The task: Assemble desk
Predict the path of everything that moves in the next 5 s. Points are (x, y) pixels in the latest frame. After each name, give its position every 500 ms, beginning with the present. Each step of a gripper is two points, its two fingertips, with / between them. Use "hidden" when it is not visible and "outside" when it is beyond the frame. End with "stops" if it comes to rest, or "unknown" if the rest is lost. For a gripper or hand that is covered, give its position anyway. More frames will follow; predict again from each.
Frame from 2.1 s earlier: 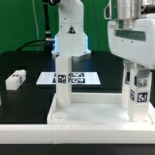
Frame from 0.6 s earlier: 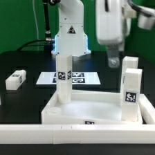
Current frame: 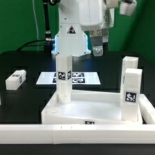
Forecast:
gripper: (104, 51)/(100, 55) (89, 48)/(88, 49) (64, 41)/(73, 40) (53, 44)/(72, 41) (12, 51)/(36, 50) (8, 53)/(33, 52) outside/(17, 63) outside/(17, 67) outside/(14, 75) (1, 79)/(21, 79) (1, 81)/(21, 81)

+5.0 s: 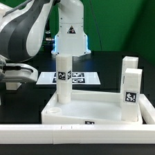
white table leg: (16, 80) (14, 80) (14, 80) (12, 67) (12, 57) (17, 51) (22, 45) (30, 49) (38, 55) (45, 63) (48, 74)
gripper: (1, 81)/(21, 81) (6, 81)/(15, 81) (5, 81)/(14, 81) (5, 64)/(15, 63) (1, 57)/(11, 57) (9, 28)/(22, 27) (8, 30)/(21, 30) (29, 27)/(44, 28) (25, 35)/(40, 36) (39, 45)/(53, 45) (40, 56)/(54, 56)

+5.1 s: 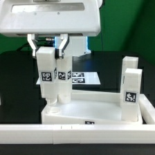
white table leg: (48, 76) (50, 82) (53, 84) (56, 83) (59, 74) (73, 67) (75, 66) (69, 72) (65, 78) (64, 80) (62, 82)
white table leg: (132, 95) (132, 95) (133, 93) (136, 89) stops
white square tabletop: (93, 110) (93, 110) (94, 109) (96, 107) stops
white table leg: (129, 81) (129, 81) (128, 80) (126, 76) stops
gripper: (40, 58)/(55, 59) (42, 65)/(57, 66) (51, 70)/(64, 70) (50, 66)/(64, 66) (49, 54)/(63, 54) (64, 51)/(78, 51) (68, 48)/(82, 48) (58, 54)/(71, 55) (60, 60)/(73, 61) (58, 63)/(71, 64) (57, 66)/(71, 68)

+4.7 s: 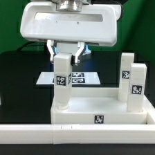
white table leg: (63, 80) (62, 83) (61, 84) (61, 84) (58, 85) (57, 86) (59, 87) (59, 87) (59, 87) (60, 88) (61, 89)
white table leg: (137, 88) (136, 88) (135, 88) (135, 88) (135, 88) (135, 88) (136, 88) (136, 88) (137, 88) (136, 87) (134, 85)
white square tabletop: (96, 106) (95, 106) (95, 107) (95, 107) (95, 107) (95, 107) (95, 107) (96, 106) (96, 106) (94, 107) (92, 107)
white table leg: (64, 75) (64, 75) (64, 75) (64, 75) (64, 75) (64, 75) (64, 75) (64, 75) (63, 76) (59, 78) (54, 80)
white table leg: (126, 76) (125, 76) (125, 76) (125, 76) (125, 76) (125, 76) (125, 76) (125, 76) (125, 76) (119, 75) (113, 75)
gripper: (58, 63)/(71, 65) (57, 67)/(70, 69) (55, 67)/(71, 69) (48, 66)/(78, 70) (41, 62)/(71, 65) (36, 62)/(65, 64) (46, 68)/(76, 70) (46, 68)/(77, 71) (55, 69)/(68, 71) (54, 68)/(64, 71) (68, 70)/(71, 72)

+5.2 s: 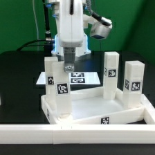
white table leg: (62, 89) (62, 89) (62, 89) (62, 89) (62, 89) (62, 90) (61, 90) (60, 91) (60, 91) (60, 91) (63, 91)
white table leg: (133, 85) (133, 85) (133, 85) (133, 85) (132, 86) (134, 88) (138, 91) (141, 94) (142, 96) stops
white square tabletop: (91, 107) (91, 107) (91, 107) (91, 107) (91, 107) (92, 108) (96, 110) (99, 112) (100, 113) stops
white table leg: (52, 81) (52, 81) (52, 81) (52, 81) (52, 80) (54, 80) (58, 80) (61, 81) (63, 81) stops
white table leg: (111, 74) (111, 74) (111, 74) (111, 74) (112, 75) (116, 76) (121, 78) (127, 80) (129, 81) stops
gripper: (68, 70)/(69, 72) (64, 70)/(80, 75) (51, 70)/(79, 74) (47, 70)/(79, 73) (56, 70)/(70, 72) (55, 72)/(64, 74) (55, 74)/(55, 76) (58, 72)/(60, 77) (54, 72)/(73, 78) (45, 73)/(75, 77) (53, 74)/(66, 76)

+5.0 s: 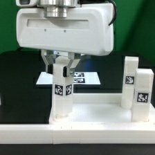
gripper: (53, 74)/(66, 76) (53, 75)/(59, 78) (61, 76)/(56, 79) (62, 74)/(62, 80) (59, 74)/(76, 83) (45, 75)/(69, 82) (52, 77)/(62, 80) (56, 77)/(58, 81) (62, 78)/(55, 81) (61, 76)/(63, 83) (55, 77)/(71, 85)

